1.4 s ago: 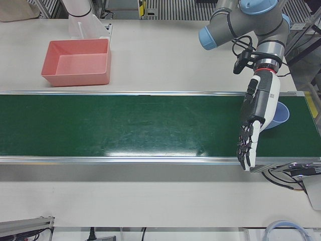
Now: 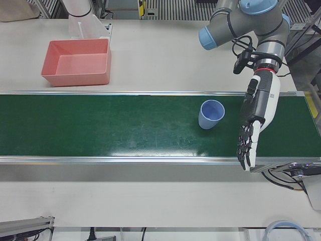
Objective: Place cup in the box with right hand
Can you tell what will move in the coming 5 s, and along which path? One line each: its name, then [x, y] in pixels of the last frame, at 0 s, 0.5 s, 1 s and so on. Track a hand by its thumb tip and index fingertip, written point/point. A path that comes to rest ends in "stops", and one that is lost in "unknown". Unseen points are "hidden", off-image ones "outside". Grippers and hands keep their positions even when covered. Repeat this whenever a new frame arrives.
blue plastic cup: [211, 114] [188, 114] [165, 114] [142, 114] [119, 114] [97, 114] [74, 113] [51, 113] [40, 113] hidden hidden

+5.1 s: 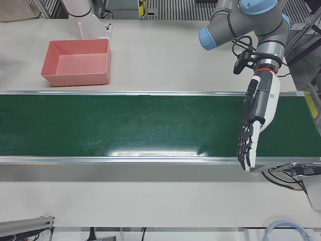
blue plastic cup: hidden hidden hidden hidden hidden [12, 24] [45, 34] [56, 44] [60, 54] [64, 64] [64, 67]
left robot hand: outside outside outside outside outside [14, 25]/[16, 41] [50, 24]/[56, 44] [59, 23]/[66, 46] [60, 21]/[66, 47] [60, 19]/[66, 47] [30, 26]/[30, 56]

